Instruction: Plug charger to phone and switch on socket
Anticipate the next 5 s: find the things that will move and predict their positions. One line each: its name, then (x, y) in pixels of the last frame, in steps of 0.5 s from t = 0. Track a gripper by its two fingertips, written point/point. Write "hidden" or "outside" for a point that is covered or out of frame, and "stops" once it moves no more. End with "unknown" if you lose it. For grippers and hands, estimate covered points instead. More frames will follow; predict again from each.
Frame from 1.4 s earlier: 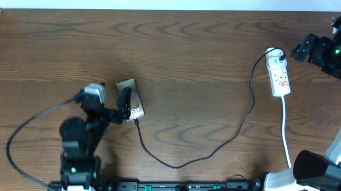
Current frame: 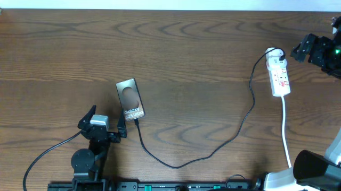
robot's right gripper: (293, 52)/(322, 65) (293, 52)/(322, 65) (293, 52)/(322, 65) (294, 52)/(324, 64) (287, 36)/(317, 46) (242, 49)/(271, 48) (241, 87)/(269, 84) (241, 108)/(269, 107) (244, 109)/(273, 108) stops

